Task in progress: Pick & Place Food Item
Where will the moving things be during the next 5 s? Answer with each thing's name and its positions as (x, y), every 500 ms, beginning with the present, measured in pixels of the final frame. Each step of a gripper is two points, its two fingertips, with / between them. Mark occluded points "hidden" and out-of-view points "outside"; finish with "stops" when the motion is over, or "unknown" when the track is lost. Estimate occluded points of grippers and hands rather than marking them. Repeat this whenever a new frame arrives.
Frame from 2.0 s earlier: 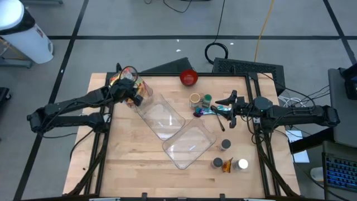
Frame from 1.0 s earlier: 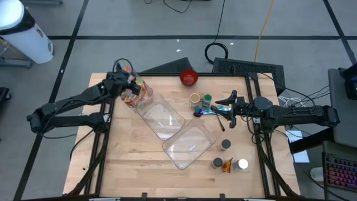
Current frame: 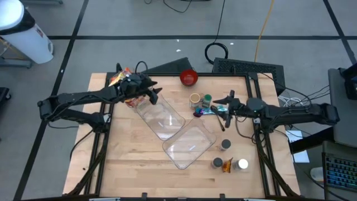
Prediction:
green-capped spice jar: (206, 101) (206, 101) (206, 101) (206, 101) (206, 101) (208, 99) (209, 102) (205, 109) stops
robot's left gripper: (157, 83)/(162, 88) (157, 83)/(162, 88) (157, 83)/(162, 88) (157, 83)/(162, 88) (157, 83)/(162, 88) (157, 83)/(162, 88) (166, 86)/(169, 92) (193, 97)/(194, 106) (204, 104)/(204, 113) (204, 103)/(205, 113) (205, 101)/(206, 114)
robot's right gripper: (211, 109)/(213, 101) (208, 104)/(212, 96) (206, 102)/(210, 95) (205, 105)/(209, 97) (204, 105)/(208, 98) (207, 102)/(210, 96) (208, 106)/(210, 100) (204, 114)/(205, 108) stops

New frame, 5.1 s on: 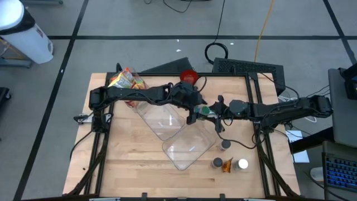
green-capped spice jar: (203, 111) (203, 111) (204, 111) (204, 110) (202, 109) (200, 106) (192, 100) (172, 95) (160, 102) stops
robot's left gripper: (206, 104)/(206, 116) (204, 104)/(205, 113) (206, 107)/(205, 116) (206, 107)/(205, 115) (205, 106)/(205, 113) (204, 102)/(204, 110) (195, 93)/(196, 101) (170, 88)/(173, 95) (156, 96)/(160, 101) stops

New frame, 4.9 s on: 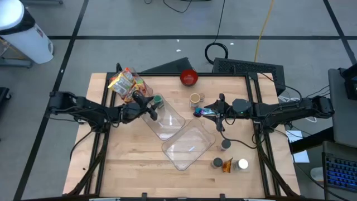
green-capped spice jar: (158, 102) (160, 104) (166, 114) stops
small pinkish bottle: (201, 98) (201, 98) (201, 98) (201, 98) (200, 97) (198, 96) (196, 95) (195, 92) (194, 92) (191, 92) (187, 95)
robot's right gripper: (203, 115)/(204, 108) (203, 115)/(204, 107) (203, 113)/(205, 106) (206, 101)/(210, 95) (202, 102)/(206, 94) (199, 101)/(203, 94) (201, 97)/(202, 94) (202, 95)/(203, 93) (198, 93)/(201, 88) (192, 95)/(195, 89) (190, 101)/(191, 94)

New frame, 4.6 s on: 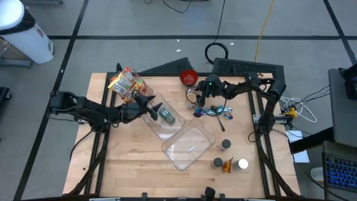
small pinkish bottle: (190, 93) (186, 95) (184, 97) (184, 97) (186, 97) (188, 96) (187, 96) (186, 94) (185, 95) stops
tan-lidded jar: (191, 101) (188, 106) (186, 108) (185, 108) (183, 108) (181, 108) stops
robot's right gripper: (192, 96)/(194, 90) (189, 102)/(191, 96) (189, 103)/(191, 95) (185, 101)/(188, 93) (184, 100)/(188, 93) (186, 98)/(191, 91) (187, 100)/(190, 92) (187, 99)/(190, 92) (186, 101)/(189, 92) (187, 101)/(189, 92) (184, 99)/(185, 90)

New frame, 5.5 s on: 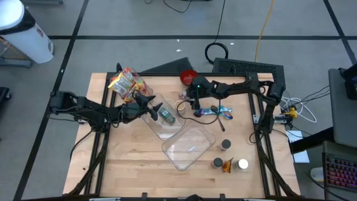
small pinkish bottle: (184, 95) (185, 98) (186, 101) (188, 105) (190, 109) (185, 111) (179, 110) (171, 105) hidden hidden hidden
robot's left gripper: (156, 97)/(162, 104) (156, 97)/(162, 104) (156, 97)/(162, 104) (165, 99)/(170, 108) (178, 98)/(181, 109) (185, 106)/(187, 117) (186, 107)/(187, 115) (179, 103)/(180, 110) (147, 106)/(150, 111) (149, 109)/(152, 114) (149, 111)/(153, 115)
robot's right gripper: (185, 100)/(185, 91) (184, 104)/(185, 95) (189, 102)/(190, 97) (197, 94)/(199, 88) (190, 114)/(190, 107) (186, 117)/(185, 110) (186, 117)/(186, 110) (189, 119)/(188, 110) (193, 118)/(192, 109) stops

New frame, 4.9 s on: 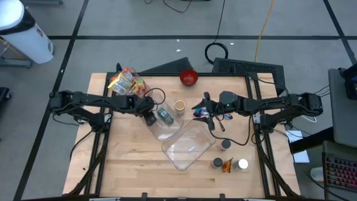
robot's left gripper: (149, 111)/(153, 115) (149, 110)/(154, 115) (151, 107)/(158, 115) (159, 100)/(164, 111) (159, 93)/(164, 104) stops
robot's right gripper: (193, 119)/(192, 109) (193, 119)/(192, 109) (193, 119)/(192, 109) (194, 113)/(195, 104) (188, 111)/(190, 101) (182, 112)/(184, 100) (179, 113)/(180, 102) (180, 111)/(181, 103) (181, 110)/(182, 102) (185, 110)/(186, 103) (184, 109)/(186, 96)

